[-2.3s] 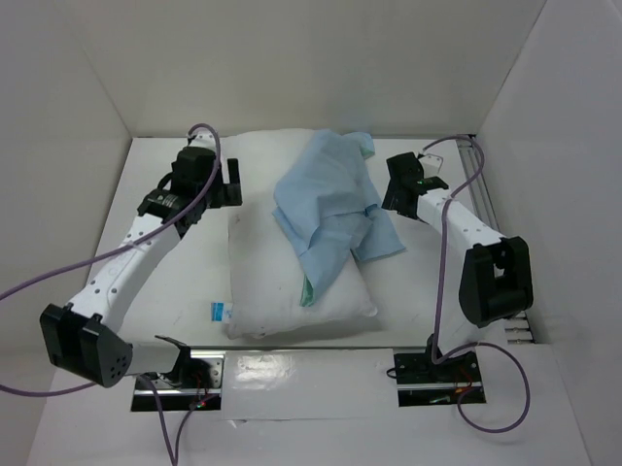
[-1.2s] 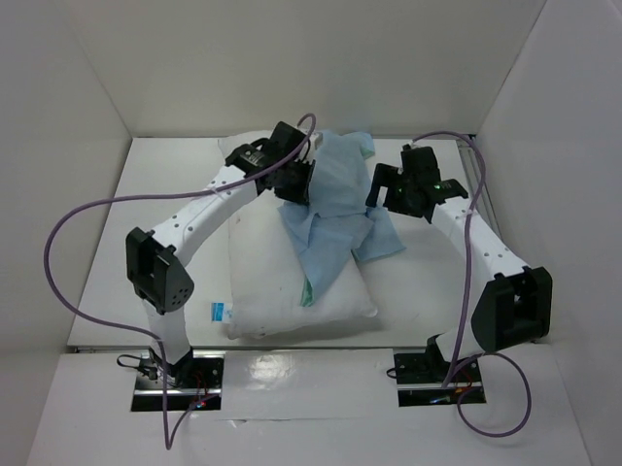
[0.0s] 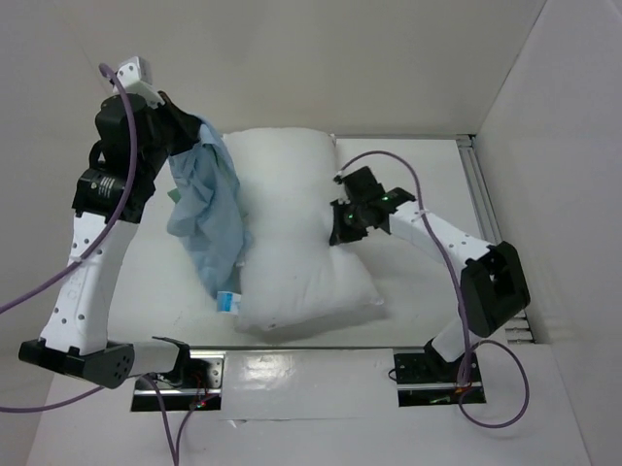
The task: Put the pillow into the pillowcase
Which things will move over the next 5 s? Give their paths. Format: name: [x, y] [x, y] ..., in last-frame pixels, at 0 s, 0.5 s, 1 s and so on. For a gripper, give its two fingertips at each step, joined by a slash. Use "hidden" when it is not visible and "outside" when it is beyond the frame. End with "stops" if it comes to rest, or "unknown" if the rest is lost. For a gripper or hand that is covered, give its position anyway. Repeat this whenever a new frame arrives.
white pillow: [294, 233] [330, 221] [360, 213] [386, 207] [434, 238] [436, 242] stops
light blue pillowcase: [207, 204] [218, 200] [224, 201] [228, 202] [229, 202] [230, 203] [230, 204] [224, 194] [211, 141] [253, 226] [269, 259]
robot's left gripper: [197, 118]/[197, 118] [202, 118]/[202, 118] [188, 129]/[188, 129] [193, 131]/[193, 131] [195, 132]/[195, 132] [200, 134]/[200, 134] [198, 140]/[198, 140] [182, 133]/[182, 133] [159, 118]/[159, 118] [171, 222]/[194, 205] [160, 272]/[181, 251]
robot's right gripper: [334, 242]/[334, 242] [399, 184]/[433, 191] [375, 197]/[408, 196] [397, 197]/[397, 197] [442, 216]/[442, 216] [386, 188]/[419, 200] [249, 241]/[278, 228] [248, 170]/[248, 170] [296, 109]/[296, 109] [329, 205]/[346, 200] [298, 261]/[328, 249]

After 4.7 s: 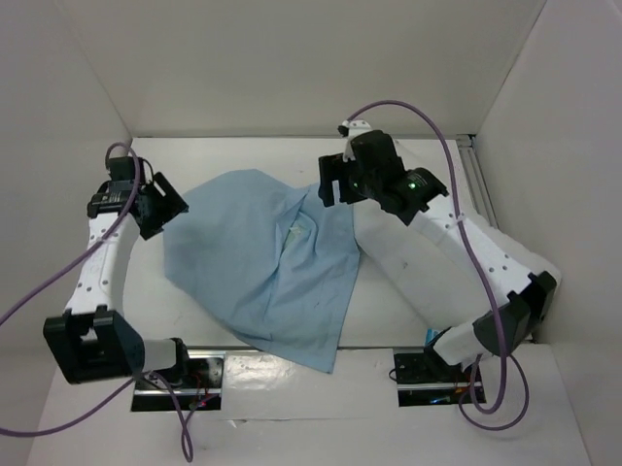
white pillow: [438, 246] [438, 246] [438, 246] [438, 246] [439, 246] [444, 245] [431, 233] [425, 229] [422, 232] [416, 234] [404, 249]
light blue pillowcase: [269, 259] [269, 259] [260, 253] [223, 230] [227, 236] [228, 233] [230, 231] [249, 230] [255, 230] stops
robot's left gripper: [163, 228]/[186, 210] [165, 269]/[182, 250] [179, 220]/[179, 220] [147, 173]/[151, 168] [170, 187]/[197, 170] [225, 231]/[251, 222] [251, 255]/[278, 251] [304, 242]/[329, 239] [268, 223]/[291, 224] [231, 234]/[260, 233] [244, 227]/[244, 227]
robot's right gripper: [319, 194]/[349, 187] [308, 288]/[338, 276] [302, 283]/[306, 282] [291, 262]/[291, 262] [320, 205]/[354, 203] [376, 199]/[376, 199] [395, 168]/[395, 168] [390, 178]/[390, 178] [385, 183]/[385, 183] [379, 187]/[379, 187] [356, 213]/[356, 213]

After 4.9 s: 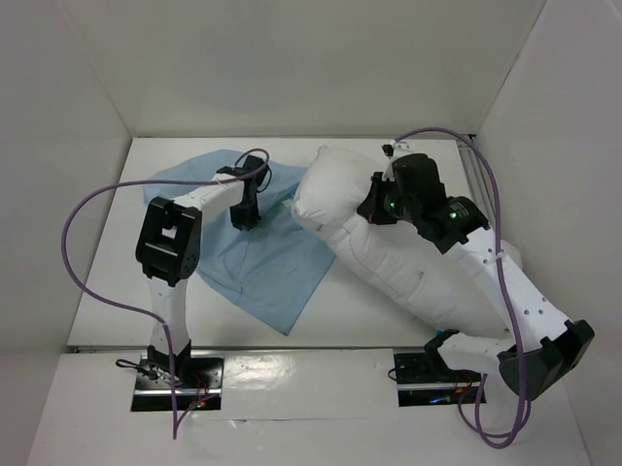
white pillow: [408, 245] [390, 264] [379, 276] [379, 276] [377, 274] [372, 259] [370, 253] [367, 255] [366, 254] [367, 249] [367, 242]
light blue pillowcase: [255, 230] [251, 230] [248, 230] [246, 230] [245, 230] [242, 234] [241, 234] [241, 236] [239, 235] [237, 230] [236, 226]
robot's left gripper: [242, 229]/[247, 229] [240, 218]/[240, 218] [239, 206]/[239, 206] [240, 204]/[240, 204] [242, 201]/[242, 201] [242, 202]/[242, 202] [235, 200]/[235, 200] [235, 212]/[235, 212] [227, 213]/[227, 213] stops
robot's right gripper: [360, 209]/[360, 209] [325, 249]/[325, 249] [288, 276]/[314, 259] [295, 251]/[296, 251] [293, 234]/[293, 234] [297, 203]/[297, 203] [296, 199]/[296, 199] [255, 232]/[282, 220] [267, 256]/[267, 255] [276, 228]/[276, 228] [275, 218]/[275, 218]

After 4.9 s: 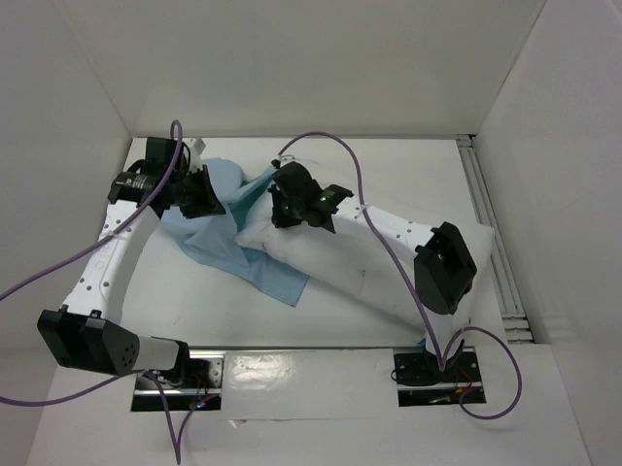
light blue pillowcase: [236, 226] [236, 223] [238, 220] [238, 218] [235, 217] [232, 217] [233, 217] [239, 217] [246, 217] stops
robot's left gripper: [223, 211]/[223, 211] [226, 212]/[226, 212] [230, 215]/[230, 215] [255, 222]/[267, 221] [249, 184]/[273, 181] [257, 170]/[279, 167] [284, 164]/[284, 164] [320, 164]/[320, 164] [311, 176]/[332, 175] [255, 200]/[260, 200] [230, 246]/[254, 242]
robot's right gripper: [275, 219]/[275, 219] [276, 211]/[276, 211] [273, 208]/[273, 208] [261, 224]/[271, 225] [302, 184]/[330, 186] [334, 171]/[366, 174] [334, 190]/[334, 190] [320, 194]/[320, 194] [343, 194]/[343, 194] [349, 190]/[349, 190] [347, 187]/[347, 187]

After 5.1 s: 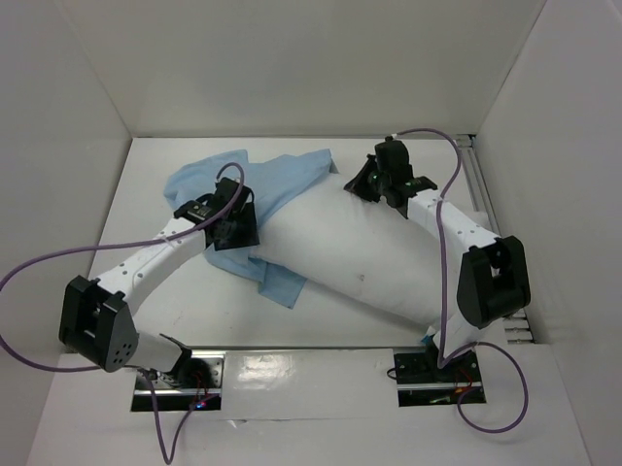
white pillow: [370, 249] [381, 245] [381, 244] [380, 243] [376, 242] [374, 242] [373, 242] [364, 235] [357, 246] stops
light blue pillowcase: [249, 216] [258, 205] [257, 214] [256, 215] [250, 228] [248, 233] [248, 230] [258, 223] [252, 211] stops
robot's left gripper: [234, 245]/[255, 242] [282, 218]/[282, 218] [292, 252]/[292, 252] [284, 264]/[284, 264] [264, 208]/[291, 212] [273, 176]/[302, 177] [313, 180]/[313, 180] [348, 187]/[348, 187] [315, 153]/[342, 159] [207, 197]/[233, 186] [222, 292]/[243, 276]
robot's right gripper: [347, 187]/[347, 187] [353, 185]/[353, 185] [355, 187]/[355, 187] [364, 179]/[364, 179] [338, 177]/[351, 189] [399, 171]/[429, 188] [405, 223]/[405, 223] [388, 206]/[388, 206] [381, 192]/[410, 211] [308, 181]/[344, 173] [291, 226]/[322, 208]

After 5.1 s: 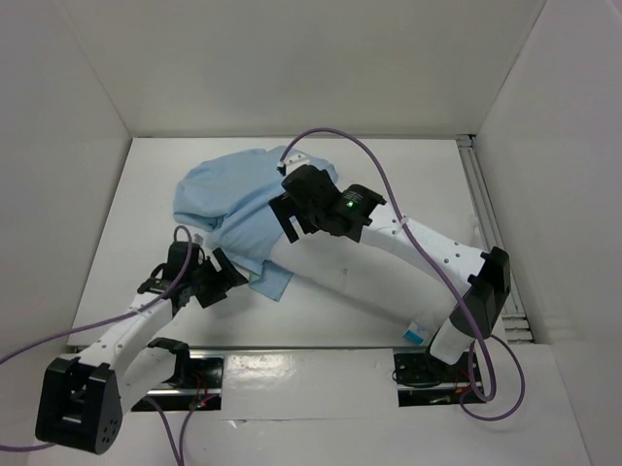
white pillow: [357, 246] [357, 246] [358, 239] [365, 208] [364, 191] [370, 201] [361, 244] [357, 244] [354, 247] [350, 248] [351, 208]
light blue pillowcase: [251, 209] [251, 209] [252, 200] [255, 188] [260, 196] [267, 189] [255, 202] [254, 205] [251, 206] [250, 206] [263, 206]
robot's left gripper: [227, 294]/[246, 280] [243, 275]/[260, 266] [264, 257]/[264, 257] [316, 171]/[316, 171] [308, 252]/[308, 252] [336, 177]/[336, 177] [273, 267]/[295, 267] [267, 182]/[296, 183] [265, 194]/[291, 200] [271, 192]/[271, 192] [344, 193]/[344, 193]
robot's right gripper: [291, 227]/[322, 209] [299, 237]/[329, 217] [316, 233]/[316, 233] [362, 140]/[362, 140] [332, 190]/[332, 190] [361, 148]/[361, 148] [287, 220]/[310, 223] [336, 167]/[370, 178] [406, 232]/[433, 253] [399, 247]/[424, 268] [379, 203]/[379, 203]

